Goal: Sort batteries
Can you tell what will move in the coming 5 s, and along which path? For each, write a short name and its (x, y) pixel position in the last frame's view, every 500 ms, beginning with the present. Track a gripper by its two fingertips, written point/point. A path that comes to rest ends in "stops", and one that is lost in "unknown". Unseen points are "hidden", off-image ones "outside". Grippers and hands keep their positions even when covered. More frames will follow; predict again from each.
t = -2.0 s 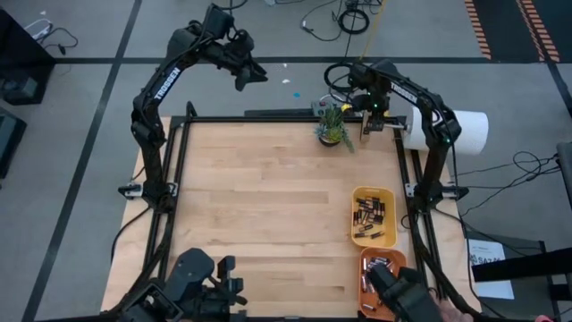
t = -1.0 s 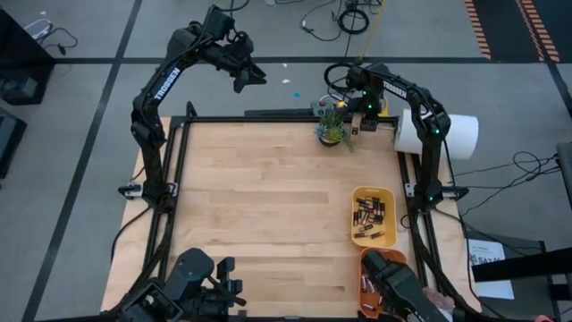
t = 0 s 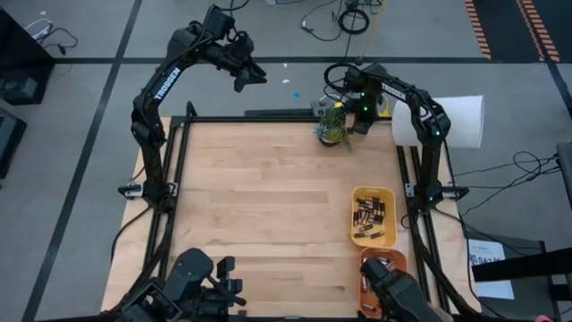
table lamp with white shade: (424, 122) (426, 121) (419, 114) (415, 100) (410, 94) (407, 98) (409, 103) (398, 112) (394, 116) (391, 119) (385, 123)
robot's left gripper: (265, 75)/(266, 82) (265, 75)/(266, 82) (264, 79)/(265, 85) (264, 83)/(265, 89) (264, 85)/(265, 90) (266, 84)/(267, 89) (270, 85)/(271, 91) stops
robot's right gripper: (367, 130)/(367, 130) (369, 127)/(369, 127) (361, 131)/(361, 131) (360, 123)/(359, 123) (374, 132)/(374, 132) (384, 144)/(383, 144) (380, 148)/(379, 147) (380, 152)/(379, 150) (375, 153)/(371, 147) (367, 158)/(361, 147) (341, 183)/(340, 172)

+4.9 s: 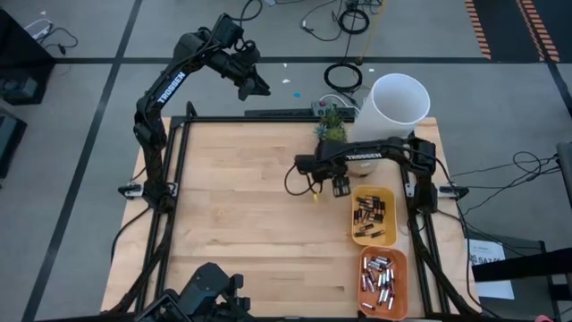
table lamp with white shade: (385, 123) (383, 123) (383, 123) (385, 121) (390, 116) stops
robot's left gripper: (269, 89)/(270, 94) (268, 89)/(269, 95) (268, 89)/(269, 94) (268, 88)/(269, 94) (268, 88)/(269, 94) (268, 88)/(269, 94) (268, 88)/(269, 94) (268, 88)/(269, 94) (275, 87)/(276, 94) (268, 93)/(267, 103) (266, 104)/(266, 114)
robot's right gripper: (346, 177)/(344, 166) (321, 192)/(323, 187) (333, 190)/(333, 190) (344, 178)/(344, 178) (350, 168)/(350, 168) (356, 165)/(356, 165) (358, 165)/(359, 165) (340, 172)/(340, 172) (312, 179)/(312, 179) (326, 178)/(326, 178) (374, 218)/(374, 218)

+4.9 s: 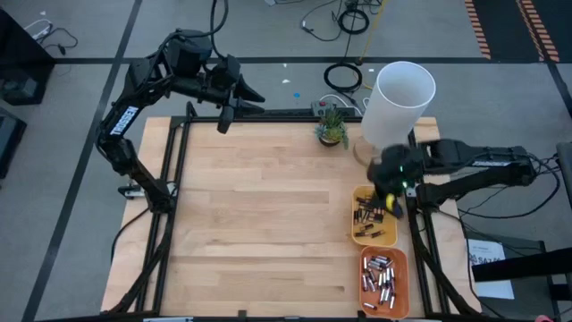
orange tray of silver batteries: (382, 284) (382, 284) (382, 284) (382, 284) (382, 288) (381, 290) (366, 269) (324, 221) (327, 218) (330, 215) (332, 213)
robot's left gripper: (265, 100)/(265, 111) (273, 108)/(273, 119) (279, 106)/(280, 117) (265, 108)/(265, 120) (260, 105)/(261, 116) (262, 106)/(262, 117) (257, 109)/(257, 120) (250, 111)/(248, 123) (252, 113)/(251, 124) (258, 111)/(257, 122) (260, 114)/(259, 126)
robot's right gripper: (363, 205)/(363, 205) (398, 239)/(399, 237) (405, 265)/(408, 255) (396, 258)/(402, 250) (391, 261)/(394, 257) (392, 266)/(392, 266) (377, 239)/(377, 239) (331, 192)/(331, 192) (335, 191)/(335, 191) (340, 192)/(340, 192) (342, 192)/(342, 192)

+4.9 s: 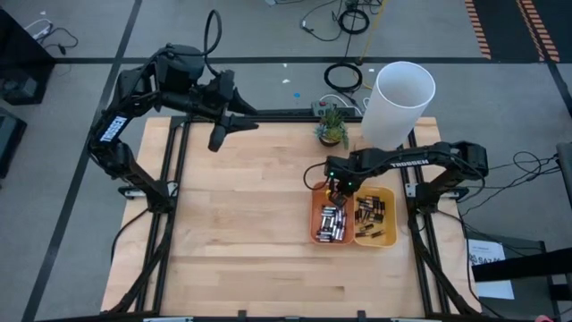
robot's left gripper: (260, 114)/(259, 126) (260, 117)/(259, 129) (260, 118)/(259, 130) (260, 118)/(259, 130) (260, 111)/(259, 123) (216, 94)/(217, 107) (206, 102)/(208, 115) (217, 117)/(220, 125) (217, 129)/(217, 136) (228, 147)/(228, 153) (213, 152)/(211, 160)
robot's right gripper: (342, 192)/(342, 192) (341, 196)/(343, 194) (341, 192)/(343, 188) (339, 191)/(341, 186) (335, 179)/(337, 175) (355, 165)/(355, 159) (372, 144)/(372, 138) (397, 147)/(397, 143) (383, 165)/(382, 162) (367, 176)/(366, 173) (368, 175)/(367, 172)

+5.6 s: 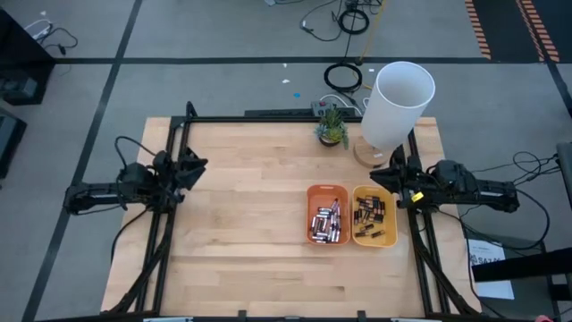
robot's left gripper: (209, 161)/(206, 169) (218, 164)/(217, 171) (221, 167)/(220, 174) (227, 177)/(227, 185) (225, 169)/(227, 176) stops
robot's right gripper: (369, 177)/(369, 175) (367, 179)/(367, 176) (359, 185)/(359, 183) (358, 190)/(358, 188) stops

